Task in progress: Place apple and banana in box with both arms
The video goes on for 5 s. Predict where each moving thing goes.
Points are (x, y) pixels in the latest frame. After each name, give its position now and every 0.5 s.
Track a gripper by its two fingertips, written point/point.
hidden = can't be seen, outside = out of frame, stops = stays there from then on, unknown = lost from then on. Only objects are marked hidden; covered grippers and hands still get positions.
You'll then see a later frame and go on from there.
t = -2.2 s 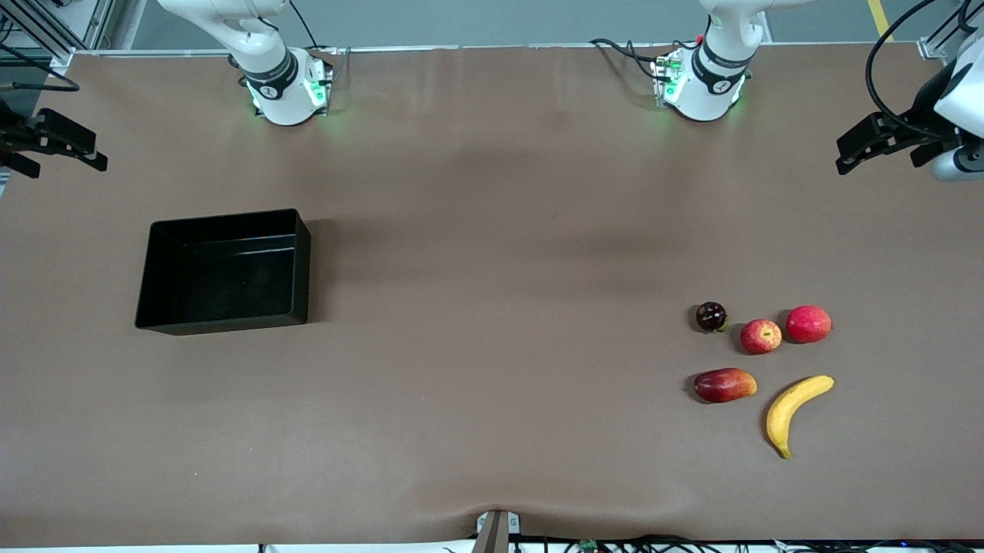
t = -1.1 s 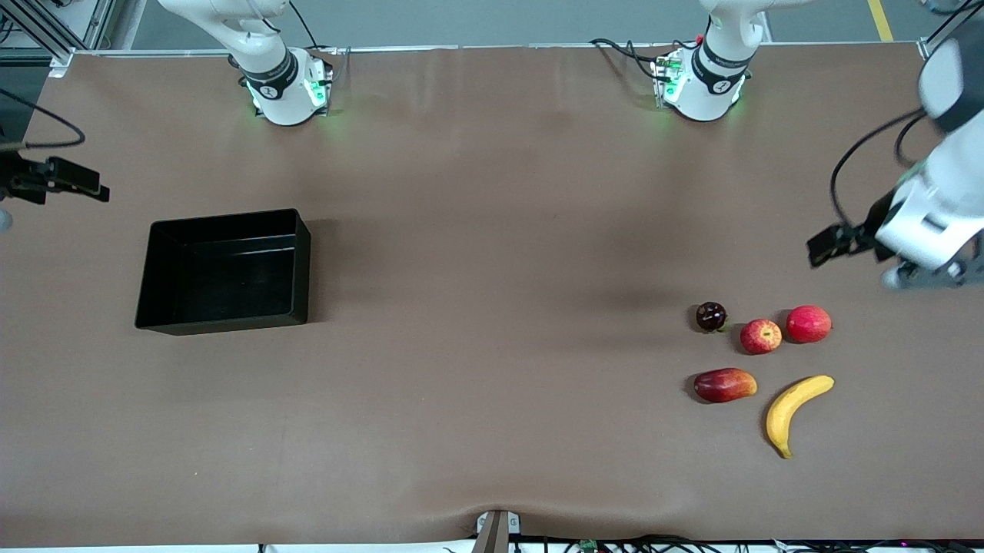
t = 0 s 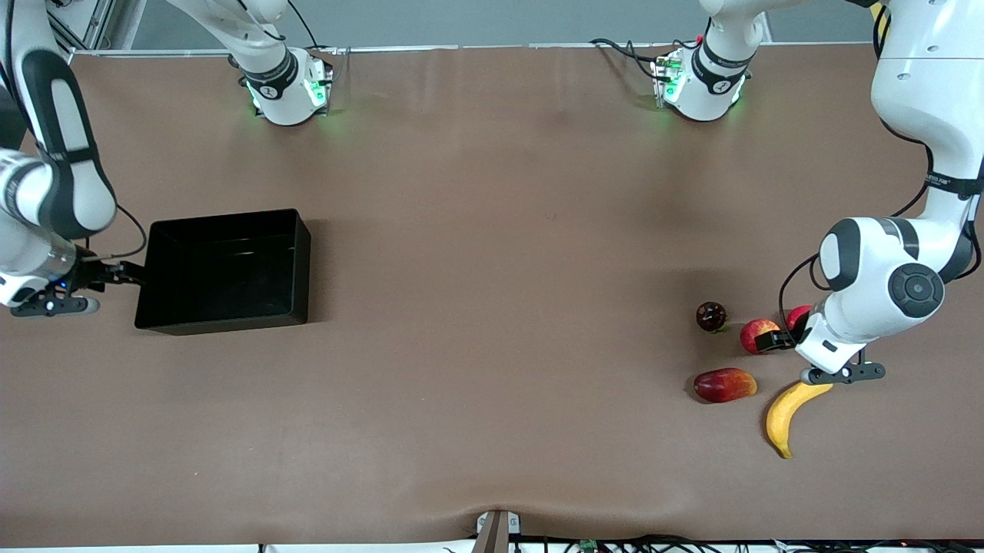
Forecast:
black box: (224, 272) (224, 272) (228, 274) (248, 264) (326, 257) (393, 261) (451, 266) (508, 272) (521, 273) stops
red-yellow apple: (760, 336) (760, 336) (758, 336) (774, 325) (767, 305) (747, 291) (726, 281) (704, 270) (647, 256) hidden hidden
robot's left gripper: (761, 349)/(804, 345) (748, 345)/(790, 341) (745, 343)/(775, 340) (763, 333)/(796, 332) (753, 310)/(790, 311) (720, 291)/(758, 289) (694, 280)/(732, 276) (689, 277)/(726, 272) (641, 263)/(676, 256) (564, 255)/(597, 252) (540, 251)/(569, 250)
robot's right gripper: (101, 287)/(145, 283) (137, 290)/(166, 288) (161, 277)/(163, 277) (168, 261)/(170, 261) (249, 255)/(251, 255) (355, 266)/(358, 266) (445, 265)/(447, 265) (442, 273)/(457, 274) (390, 264)/(436, 267) (254, 240)/(309, 251) (97, 194)/(161, 206)

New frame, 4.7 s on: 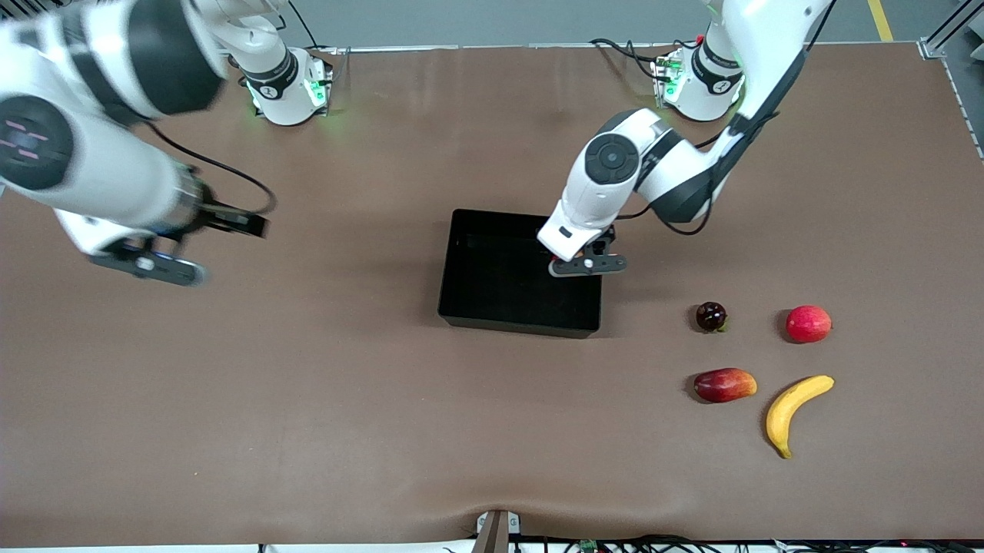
robot's left gripper: (550, 254)/(581, 252) (540, 253)/(570, 253) (538, 260)/(566, 258) (528, 257)/(567, 254) (536, 269)/(579, 262) (642, 301)/(693, 297) (755, 346)/(805, 355) (787, 368)/(830, 394) (782, 376)/(818, 404) (794, 392)/(809, 405) (806, 386)/(821, 403)
robot's right gripper: (199, 215)/(257, 230) (50, 182)/(116, 192) outside/(66, 203) outside/(60, 187) (1, 172)/(69, 173) (13, 174)/(75, 172) (4, 173)/(68, 172) outside/(50, 173) outside/(50, 183) outside/(43, 184) (12, 187)/(75, 185)

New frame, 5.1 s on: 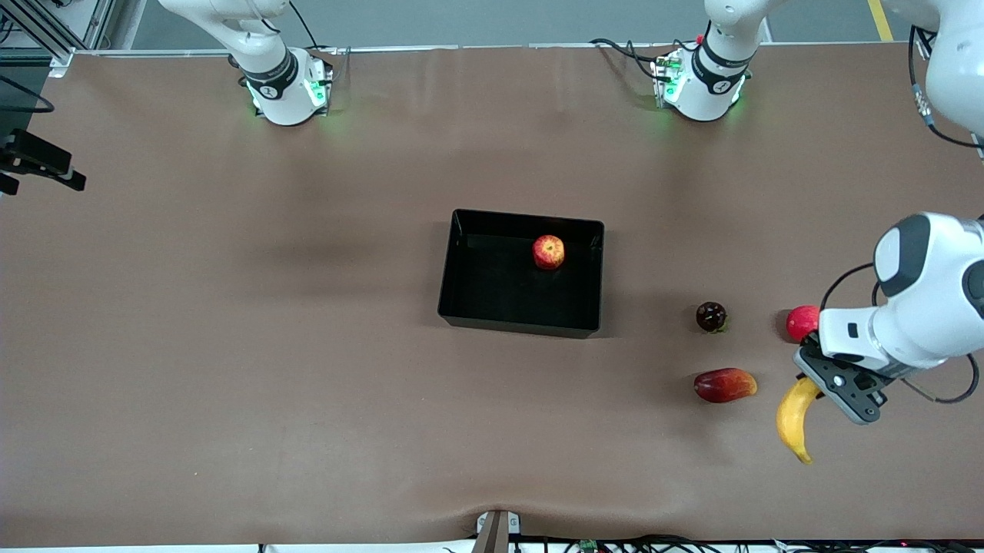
yellow banana: (798, 412) (753, 369) (670, 339) (585, 303) (523, 288) (501, 283) stops
robot's left gripper: (802, 376)/(818, 393) (747, 334)/(766, 345) (649, 305)/(670, 309) (565, 278)/(584, 280) (501, 267)/(519, 269) (484, 266)/(501, 268) (477, 268)/(493, 270) (478, 274)/(494, 276) (476, 271)/(493, 274) (479, 285)/(522, 285) (573, 287)/(627, 279)

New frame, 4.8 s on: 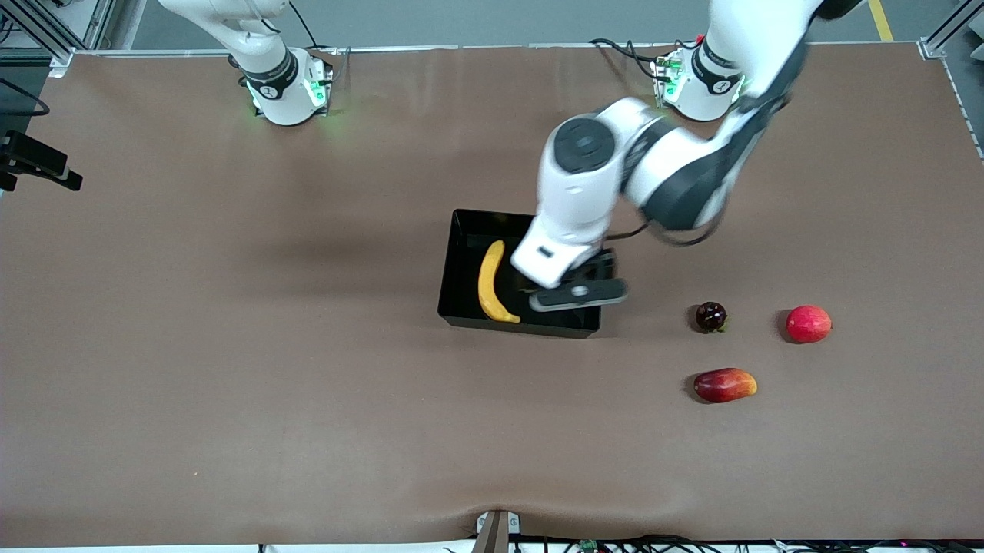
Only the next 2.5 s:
robot's left gripper: (538, 294)/(589, 288) (649, 279)/(708, 272) (734, 238)/(802, 233) (809, 210)/(878, 210) (821, 173)/(887, 171) (840, 159)/(908, 160)

